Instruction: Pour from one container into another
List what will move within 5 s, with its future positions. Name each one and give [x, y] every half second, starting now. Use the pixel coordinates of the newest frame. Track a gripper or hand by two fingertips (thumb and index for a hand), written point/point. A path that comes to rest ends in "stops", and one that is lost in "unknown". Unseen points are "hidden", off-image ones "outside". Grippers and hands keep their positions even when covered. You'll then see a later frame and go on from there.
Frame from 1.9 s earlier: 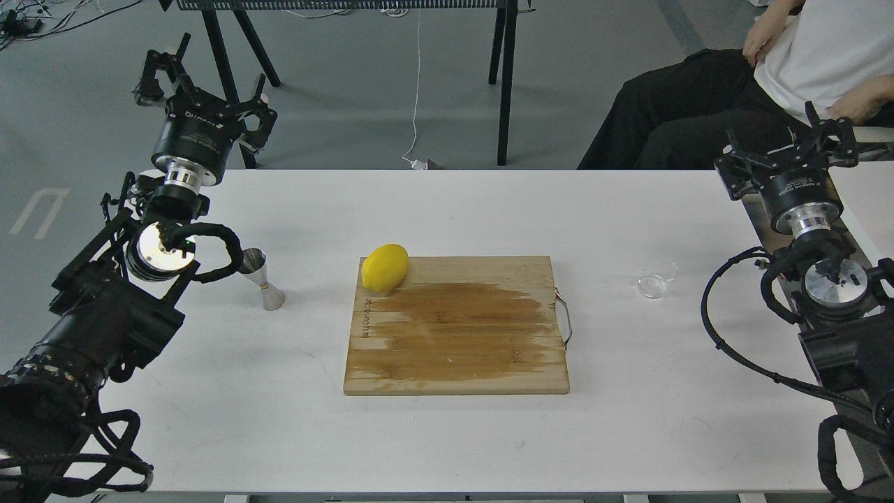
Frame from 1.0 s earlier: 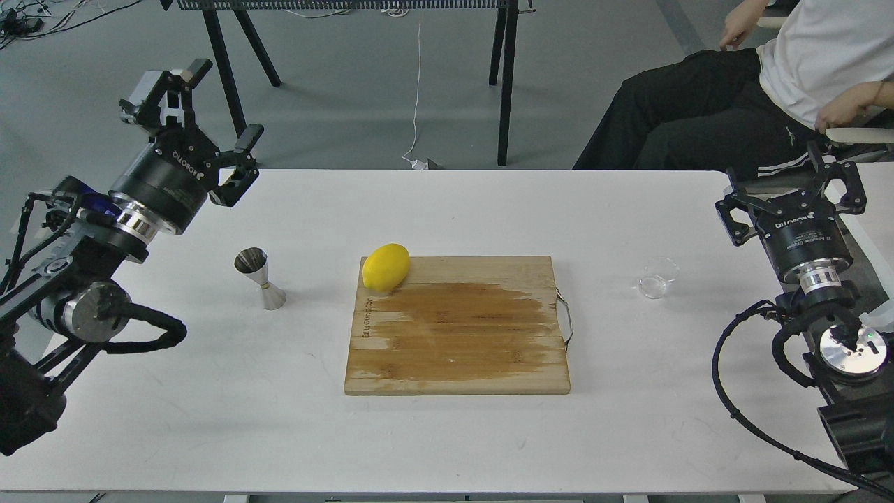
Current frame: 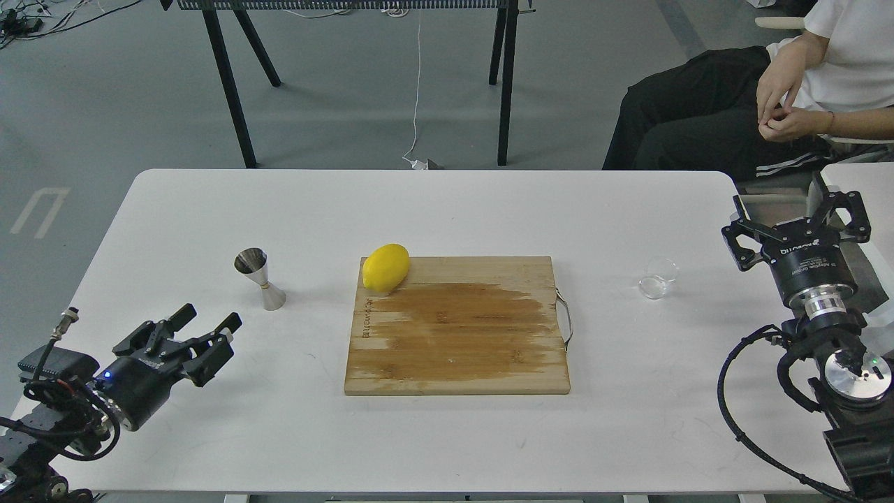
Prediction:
steel jigger: [261, 278] [261, 278] [260, 277] [258, 276] [258, 273] [356, 222] [462, 252] [465, 278] [462, 293] [465, 302] [457, 299]
hand on the left: [786, 109]/[765, 122] [773, 116]/[753, 131] [769, 113]/[749, 126] [765, 111]/[745, 120] [764, 109]/[742, 116] [765, 110]/[744, 119] stops
hand on the right: [771, 120]/[761, 130] [758, 130]/[749, 141] [756, 125]/[748, 135] [754, 121]/[747, 129] [753, 117]/[746, 124] [755, 117]/[747, 126] [756, 116]/[746, 129] [762, 111]/[749, 123] stops
robot's left gripper: [239, 319]/[198, 309] [265, 310]/[230, 303] [278, 284]/[243, 276] [275, 276]/[259, 273] [270, 271]/[266, 270] [362, 208]/[359, 205] [483, 254]/[480, 251] [478, 286]/[475, 283] [470, 296]/[466, 292] [478, 311]/[470, 304] [472, 304]/[459, 292]
robot's right gripper: [816, 174]/[742, 195] [817, 176]/[743, 197] [818, 179]/[744, 200] [822, 178]/[747, 199] [825, 180]/[751, 201] [850, 185]/[773, 207] [866, 198]/[788, 218] [867, 204]/[789, 224] stops

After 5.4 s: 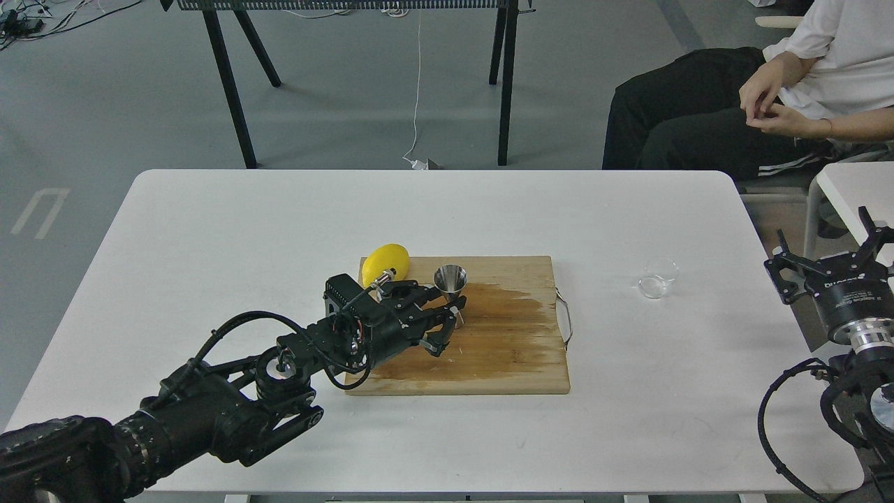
robot's left gripper: [467, 305]/[449, 288] [475, 312]/[447, 285] [432, 299]/[402, 268] [374, 183]/[344, 184] [189, 50]/[245, 105] [174, 108]/[237, 147] [171, 105]/[234, 144] [171, 106]/[234, 146] [158, 89]/[222, 132] [154, 81]/[219, 124] [150, 79]/[215, 123]
robot's right gripper: [863, 209]/[786, 229] [864, 209]/[787, 229] outside/[822, 220] outside/[858, 215] [883, 254]/[804, 263] [775, 281]/[713, 295] [709, 282]/[654, 292] [690, 284]/[641, 293] [684, 274]/[638, 283] [675, 270]/[642, 276] [666, 268]/[647, 272]

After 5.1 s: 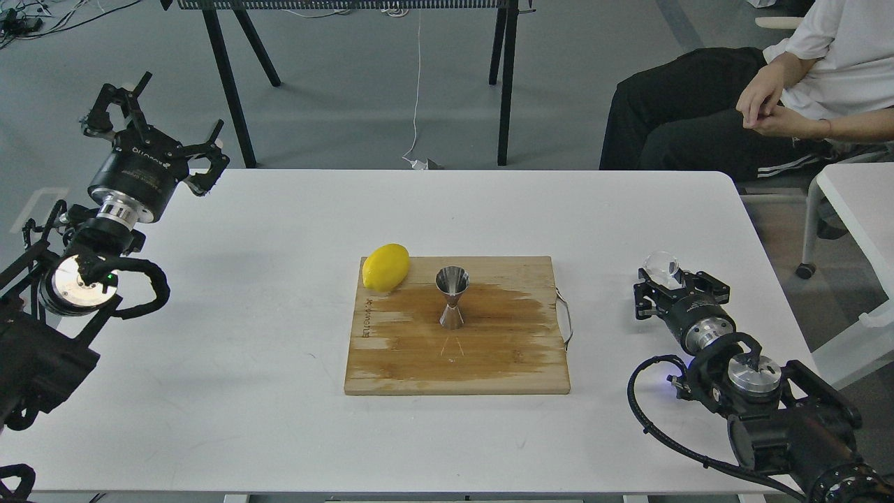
small clear glass cup: [661, 272] [635, 222] [570, 205] [493, 229] [478, 245] [473, 246] [477, 244] [471, 246] [462, 249] [457, 249] [451, 248]
robot's left gripper: [149, 78]/[215, 122] [137, 74]/[204, 119] [133, 72]/[200, 116] [126, 70]/[195, 115] stops
robot's right gripper: [668, 264]/[649, 268] [645, 219]/[626, 223] [581, 182]/[563, 195] [496, 210]/[484, 228] [479, 223]/[471, 242] [478, 223]/[472, 241] [478, 222]/[474, 240] [477, 223]/[473, 241] [463, 229]/[462, 246] [460, 228]/[461, 244] [449, 232]/[452, 247]

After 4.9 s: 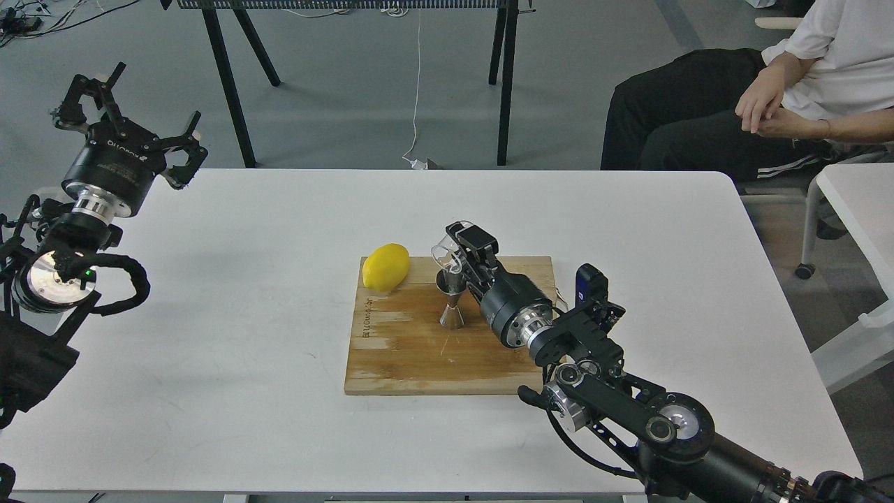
small clear glass cup: [453, 249] [451, 243] [449, 239] [467, 225] [541, 198] [646, 228] [650, 266] [648, 289] stops
robot's right gripper: [453, 229]/[455, 244] [445, 230]/[450, 244] [438, 226]/[445, 237] [462, 219]/[471, 229] [558, 171]/[548, 191] [652, 218]/[634, 225] [653, 271]/[633, 273] [660, 289]/[629, 292] [688, 301]/[636, 308] [770, 204]/[704, 225] [831, 95]/[753, 127]

